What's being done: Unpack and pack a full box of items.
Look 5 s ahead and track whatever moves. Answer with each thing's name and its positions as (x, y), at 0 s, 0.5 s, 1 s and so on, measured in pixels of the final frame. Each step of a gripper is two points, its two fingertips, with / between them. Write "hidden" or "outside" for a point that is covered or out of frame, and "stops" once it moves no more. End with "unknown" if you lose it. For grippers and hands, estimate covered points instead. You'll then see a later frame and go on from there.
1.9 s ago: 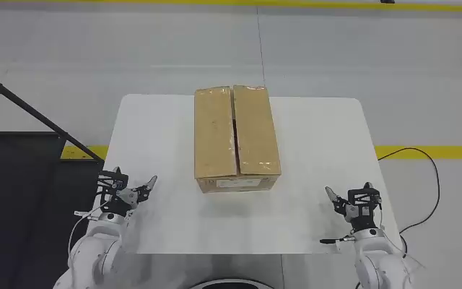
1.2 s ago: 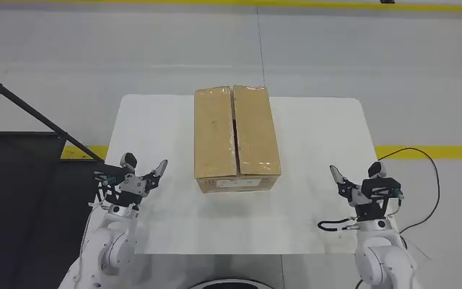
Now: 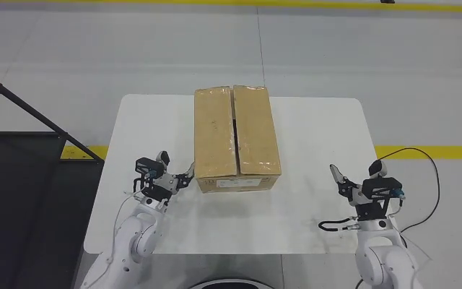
brown cardboard box: (236, 140) (241, 140) (246, 139) (247, 139) (250, 136) (252, 133) (253, 133) (253, 133) (253, 133) (245, 131) (243, 130)
robot's left gripper: (161, 152)/(199, 165) (180, 154)/(215, 172) (201, 154)/(233, 180) (203, 161)/(234, 189) (217, 154)/(249, 179) (194, 146)/(228, 170) (160, 141)/(194, 152) (149, 136)/(182, 141) (143, 138)/(174, 141) (138, 134)/(169, 133) (139, 116)/(173, 116)
robot's right gripper: (327, 166)/(379, 161) (327, 166)/(379, 161) (327, 166)/(379, 161) (327, 166)/(379, 161) (327, 166)/(379, 161) (324, 157)/(364, 153) (324, 147)/(361, 146) (314, 138)/(332, 146) (311, 126)/(314, 137) (301, 117)/(304, 130) (315, 113)/(319, 126)

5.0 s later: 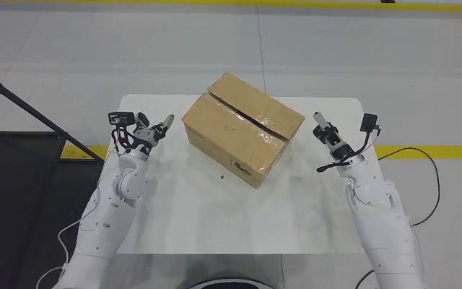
brown cardboard box: (243, 130) (246, 131) (250, 133) (256, 137) (261, 139) stops
robot's left gripper: (139, 116)/(173, 116) (162, 105)/(195, 112) (171, 110)/(203, 122) (179, 120)/(209, 138) (189, 132)/(216, 155) (174, 123)/(204, 139) (181, 109)/(214, 125) (168, 106)/(204, 118) (151, 123)/(190, 134) (152, 137)/(191, 149) (157, 124)/(196, 134)
robot's right gripper: (315, 113)/(319, 126) (343, 134)/(347, 144) (343, 135)/(347, 145) (339, 134)/(343, 143) (336, 133)/(340, 142) (336, 133)/(341, 143) (346, 138)/(349, 149) (343, 136)/(346, 147) (339, 135)/(342, 145) (333, 135)/(337, 144) (343, 140)/(346, 150)

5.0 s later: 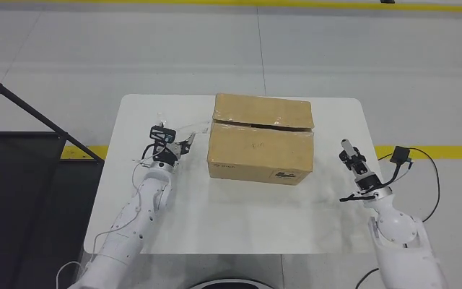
robot's left gripper: (157, 124)/(196, 134) (136, 115)/(181, 121) (124, 128)/(171, 135) (137, 134)/(180, 144) (146, 125)/(185, 140) (148, 121)/(186, 139) (149, 112)/(185, 132) (154, 117)/(190, 138) (148, 122)/(184, 143) (147, 124)/(182, 147) (151, 127)/(189, 153)
robot's right gripper: (343, 140)/(346, 150) (342, 139)/(345, 149) (337, 136)/(340, 146) (334, 135)/(338, 145) (338, 134)/(342, 144) (332, 133)/(340, 142) (336, 136)/(344, 146) (334, 137)/(343, 146) (331, 133)/(342, 143) (331, 136)/(341, 146) (342, 132)/(337, 141)

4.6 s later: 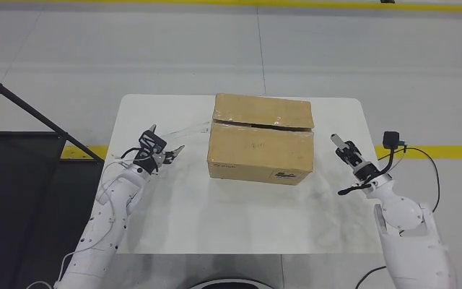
brown cardboard box: (261, 139) (261, 139) (261, 139) (261, 139) (261, 139) (262, 139) (261, 143) (261, 147) stops
robot's left gripper: (149, 124)/(184, 147) (149, 127)/(186, 151) (146, 126)/(183, 146) (151, 123)/(176, 137) (156, 125)/(179, 140) (170, 128)/(192, 149) (186, 143)/(208, 170) (188, 151)/(210, 180) stops
robot's right gripper: (332, 135)/(342, 145) (342, 131)/(332, 142) (340, 129)/(331, 141) (338, 120)/(318, 134) (336, 122)/(310, 135) (353, 150)/(313, 154) (301, 199)/(294, 187) (327, 149)/(303, 154) (313, 133)/(296, 148) (300, 109)/(292, 131) (302, 69)/(295, 96)

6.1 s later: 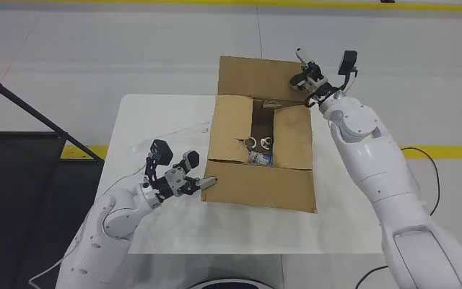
brown cardboard box: (261, 139) (261, 139) (261, 139) (257, 140) (253, 142) (253, 142) (253, 142) (253, 142) (252, 142) (249, 142) (248, 142)
robot's left gripper: (194, 152)/(216, 181) (190, 151)/(212, 178) (178, 144)/(201, 167) (163, 134)/(186, 155) (159, 133)/(183, 152) (142, 127)/(166, 142) (127, 126)/(149, 137) (126, 126)/(149, 137) (119, 127)/(141, 137) (95, 133)/(114, 140) (95, 133)/(113, 140)
robot's right gripper: (299, 49)/(295, 78) (295, 55)/(294, 86) (340, 50)/(325, 80) (318, 70)/(307, 98) (312, 71)/(297, 98) (322, 53)/(300, 77) (253, 101)/(256, 125) (232, 108)/(238, 133) (222, 83)/(221, 113) (181, 96)/(194, 120) (173, 103)/(190, 125)

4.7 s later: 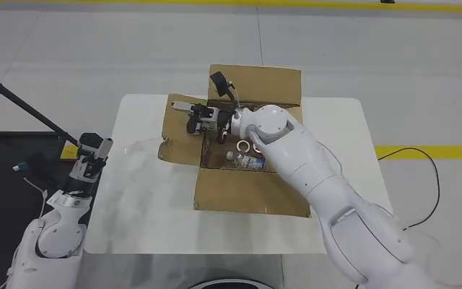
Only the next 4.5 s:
robot's left gripper: (91, 135)/(109, 141) (96, 131)/(115, 138) (120, 105)/(144, 124) (204, 109)/(233, 132) (222, 117)/(252, 140) (259, 142)/(290, 145) (259, 150)/(289, 142) (262, 150)/(291, 141) (265, 143)/(291, 132) (280, 129)/(308, 120)
robot's right gripper: (173, 103)/(190, 125) (179, 98)/(193, 119) (230, 75)/(230, 88) (313, 81)/(295, 84) (331, 85)/(309, 90) (337, 91)/(314, 92) (342, 93)/(318, 94) (343, 93)/(319, 94) (347, 94)/(321, 94) (378, 90)/(349, 89)

